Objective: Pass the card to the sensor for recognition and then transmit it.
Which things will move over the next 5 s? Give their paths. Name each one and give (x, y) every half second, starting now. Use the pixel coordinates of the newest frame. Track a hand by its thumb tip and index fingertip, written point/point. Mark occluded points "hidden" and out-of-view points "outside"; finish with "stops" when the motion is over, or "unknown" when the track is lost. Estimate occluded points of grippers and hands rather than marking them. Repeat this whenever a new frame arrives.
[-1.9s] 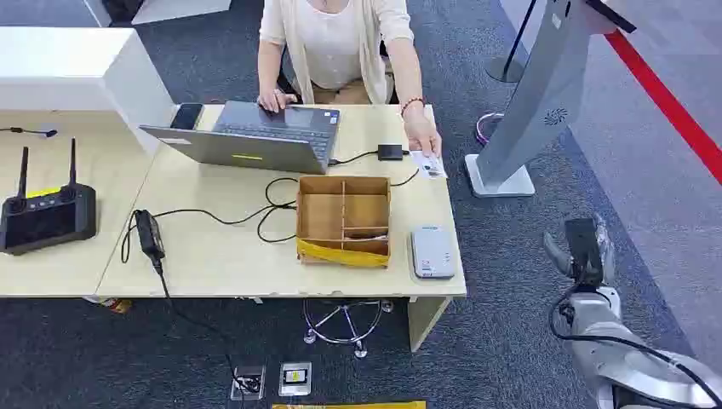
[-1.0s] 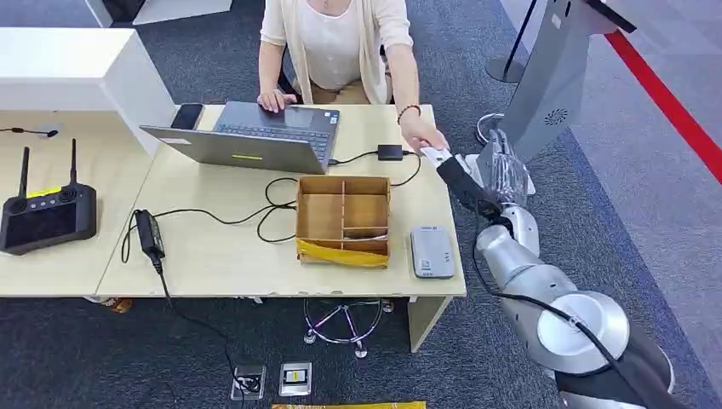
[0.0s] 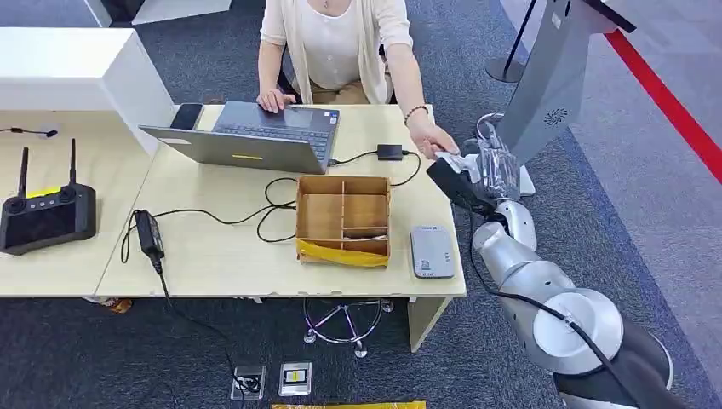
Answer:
white ID card: (455, 163) (453, 166) (451, 184) (447, 209) (445, 222) (447, 226) (451, 226) (452, 226) (452, 226) (454, 196) (444, 145)
robot hand: (457, 167)/(479, 124) (456, 166)/(465, 157) (454, 184)/(462, 175) (449, 209)/(457, 199) (448, 223)/(455, 214) (451, 228)/(458, 219) (455, 227)/(462, 219) (456, 227)/(463, 219) (456, 227)/(463, 219) (457, 199)/(464, 191) (447, 150)/(456, 139)
human hand on the left: (296, 99)/(282, 110) (294, 99)/(282, 110) (296, 98)/(284, 107) (333, 81)/(327, 92) (346, 76)/(343, 87) (347, 77)/(343, 88) (347, 77)/(342, 88) (345, 78)/(342, 88) (346, 79)/(342, 89) (344, 77)/(339, 88) (344, 75)/(346, 85)
human hand on the right: (455, 153)/(451, 157) (438, 159)/(444, 157) (354, 94)/(350, 103) (335, 76)/(325, 89) (333, 73)/(322, 85) (332, 73)/(321, 85) (331, 73)/(319, 85) (331, 74)/(319, 86) (331, 75)/(319, 87) (329, 74)/(317, 85) (333, 64)/(331, 77)

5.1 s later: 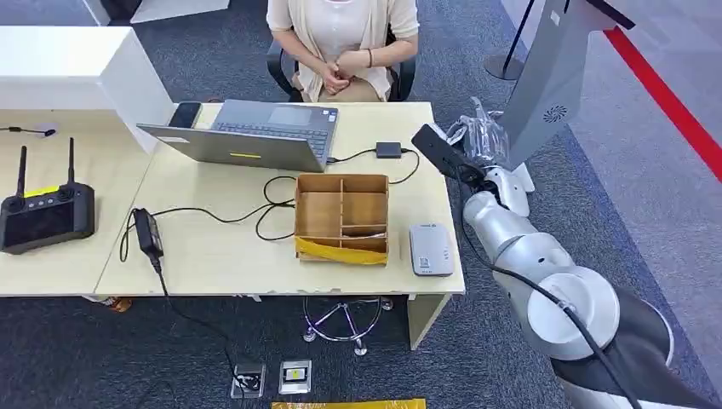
white ID card: (441, 134) (441, 134) (435, 133) (402, 125) (388, 123) (388, 123) (392, 124) stops
robot hand: (444, 139)/(453, 128) (443, 140)/(452, 128) (440, 140)/(450, 124) (427, 138)/(452, 103) (413, 165)/(440, 114) (404, 193)/(427, 138) (433, 188)/(458, 133) (475, 169)/(503, 112) (463, 193)/(481, 109) (419, 233)/(434, 143) (374, 268)/(377, 181)
human hand on the right: (334, 62)/(335, 75) (393, 99)/(399, 103) (435, 126)/(444, 125) (402, 118)/(411, 120) (387, 107)/(397, 112) (342, 81)/(341, 90) (328, 70)/(322, 82) stops

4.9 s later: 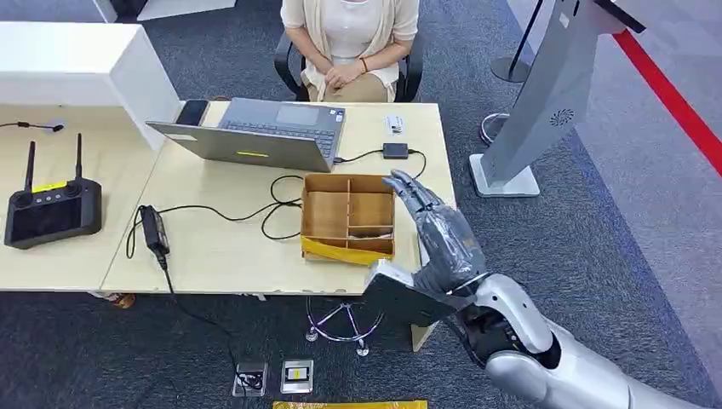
robot hand: (381, 267)/(385, 179) (345, 273)/(345, 193) (336, 268)/(340, 195) (327, 263)/(334, 197) (333, 255)/(344, 195) (341, 251)/(354, 194) (345, 250)/(357, 195) (346, 250)/(358, 197) (349, 250)/(361, 199) (354, 249)/(367, 201) (359, 247)/(373, 200)

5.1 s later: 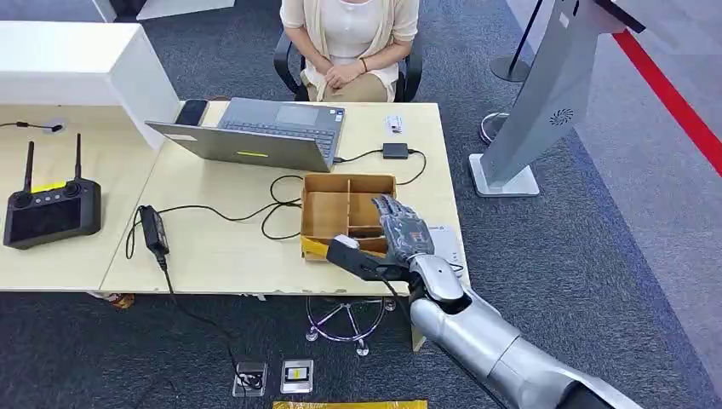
yellow patterned card: (370, 235) (370, 235) (370, 235) (367, 236) (364, 237) (366, 228) (376, 181) (405, 145) (430, 131) stops
robot hand: (360, 246)/(373, 200) (361, 246)/(373, 203) (364, 245)/(373, 214) (368, 243)/(374, 224) (369, 241)/(373, 228) (370, 231)/(375, 216) (380, 184)/(385, 167) (411, 148)/(417, 131) (433, 137)/(441, 118) (437, 134)/(444, 116) (434, 138)/(446, 112)
human hand on the right: (331, 70)/(325, 82) (331, 70)/(325, 82) (331, 70)/(325, 82) (331, 70)/(325, 82) (331, 70)/(325, 82) (330, 70)/(324, 82) (328, 70)/(323, 81) (328, 67)/(324, 77) (410, 99)/(407, 108) (432, 128)/(441, 131) (431, 129)/(440, 134)

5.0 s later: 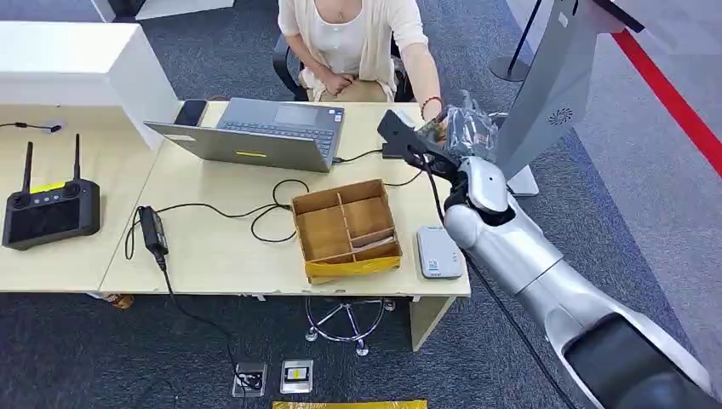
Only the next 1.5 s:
yellow patterned card: (431, 130) hidden (402, 120) (402, 121)
robot hand: (434, 138)/(446, 112) (432, 138)/(460, 101) (490, 167)/(522, 142) (604, 249)/(639, 233)
human hand on the left: (353, 77)/(349, 86) (345, 76)/(340, 85) (314, 82)/(304, 91) (310, 102)/(288, 113)
human hand on the right: (431, 129)/(440, 134) (403, 108)/(412, 113) stops

